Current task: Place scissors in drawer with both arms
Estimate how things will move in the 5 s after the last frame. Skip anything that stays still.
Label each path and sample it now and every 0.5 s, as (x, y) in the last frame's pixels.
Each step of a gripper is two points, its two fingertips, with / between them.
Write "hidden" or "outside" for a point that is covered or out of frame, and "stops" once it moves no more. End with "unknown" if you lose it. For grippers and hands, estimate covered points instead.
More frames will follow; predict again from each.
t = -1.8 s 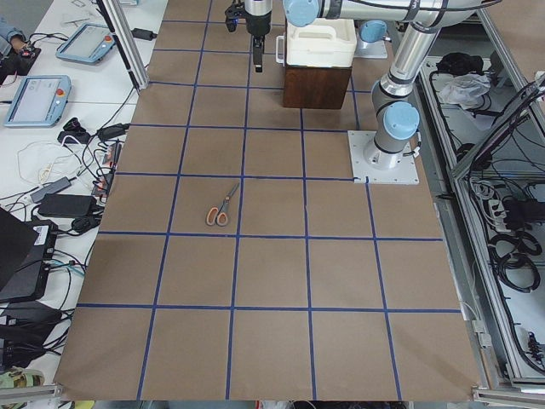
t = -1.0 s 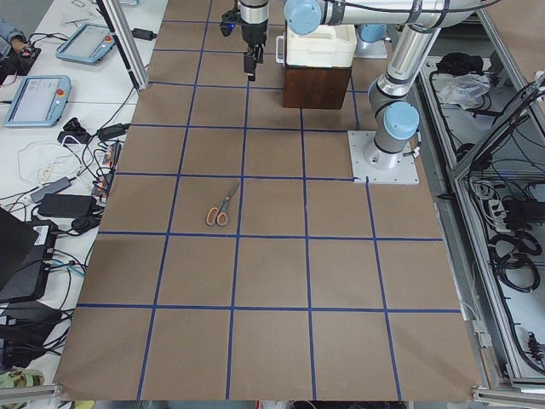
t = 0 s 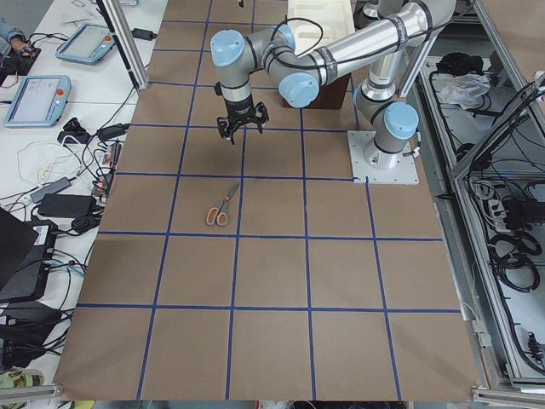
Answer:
orange-handled scissors: (222, 207) (222, 207) (222, 207) (222, 207) (222, 207) (222, 207) (222, 208) (221, 205) (217, 197) (224, 163) (232, 127)
robot's left gripper: (235, 142)/(260, 132) (213, 166)/(238, 168) (205, 186)/(225, 194) (214, 196)/(232, 205) (217, 198)/(235, 205) (217, 201)/(234, 207) (218, 203)/(233, 208) (221, 204)/(228, 206) (217, 195)/(225, 198) (218, 163)/(226, 166) (226, 122)/(235, 124)
robot's right gripper: (242, 9)/outside (240, 25)/(256, 17) (241, 44)/(260, 38) (248, 49)/(267, 44) (252, 52)/(271, 47) (257, 54)/(276, 48) (260, 54)/(278, 48) (261, 58)/(278, 51) (261, 59)/(279, 52) (261, 60)/(278, 53) (259, 55)/(277, 47)

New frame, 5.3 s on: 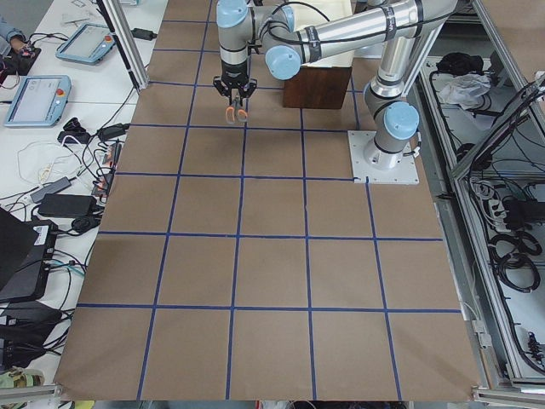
orange-handled scissors: (237, 105) (240, 99) (244, 93) (247, 89) stops
wooden drawer with white handle: (303, 56) (303, 56) (303, 56) (303, 56) (302, 56) (301, 56) (297, 56) (293, 56) (289, 56) (284, 56) (278, 56)
robot's left gripper: (232, 105)/(241, 105) (239, 89)/(248, 89) (240, 88)/(249, 87) stops
robot's right gripper: (261, 55)/(278, 47) (264, 56)/(281, 47) (265, 59)/(282, 50) (266, 61)/(282, 52) (266, 63)/(282, 54) (262, 65)/(279, 57) (256, 65)/(274, 58) (252, 64)/(269, 56) (247, 62)/(265, 55) (243, 62)/(261, 54) (240, 62)/(258, 54)

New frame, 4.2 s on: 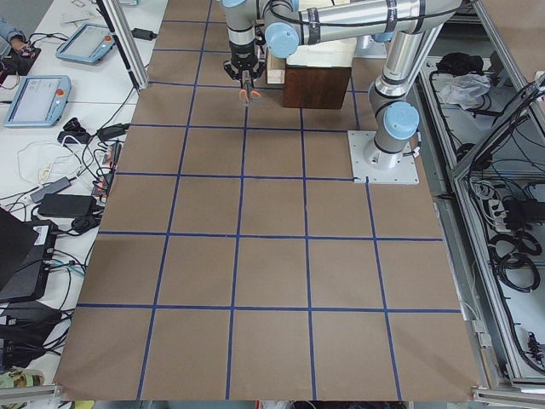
orange-handled scissors: (248, 89) (248, 89) (248, 89) (249, 89) (249, 89) (249, 89) (250, 89) (250, 89) (250, 89) (250, 87) (252, 77)
wooden drawer with white handle: (287, 56) (282, 56) (276, 56) (271, 56) (266, 56) stops
robot's left gripper: (243, 88)/(252, 87) (244, 87)/(252, 87) (244, 88)/(252, 87) (243, 88)/(252, 87) (243, 88)/(252, 87) (244, 88)/(252, 87) (245, 88)/(254, 87) (245, 88)/(254, 87) (246, 88)/(255, 87) (245, 87)/(254, 86) (249, 60)/(258, 60)
robot's right gripper: (246, 62)/(263, 55) (242, 62)/(260, 54) (238, 61)/(256, 54) (234, 61)/(252, 53) (231, 60)/(248, 52) (228, 60)/(245, 53) (226, 62)/(243, 54) (223, 60)/(241, 53) (222, 58)/(240, 51) (220, 43)/(239, 35) (222, 13)/(237, 2)

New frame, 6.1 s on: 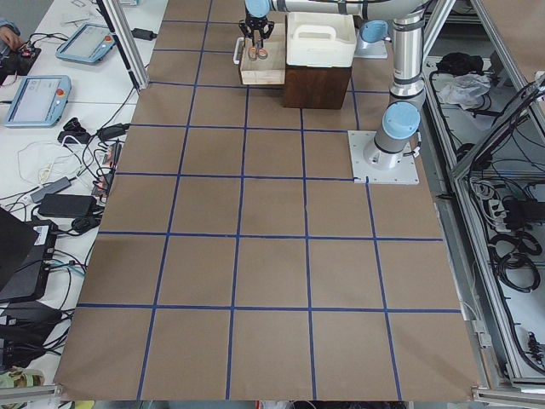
orange-handled scissors: (258, 48) (261, 51) (265, 55) (267, 57) stops
robot's left gripper: (255, 47)/(262, 48) (258, 50)/(265, 50) (262, 54)/(269, 54) (264, 56)/(271, 56) (265, 57)/(272, 56) (262, 53)/(276, 52) (256, 40)/(270, 40) (243, 38)/(260, 34) (247, 52)/(264, 40) (258, 56)/(266, 39) (263, 62)/(267, 45)

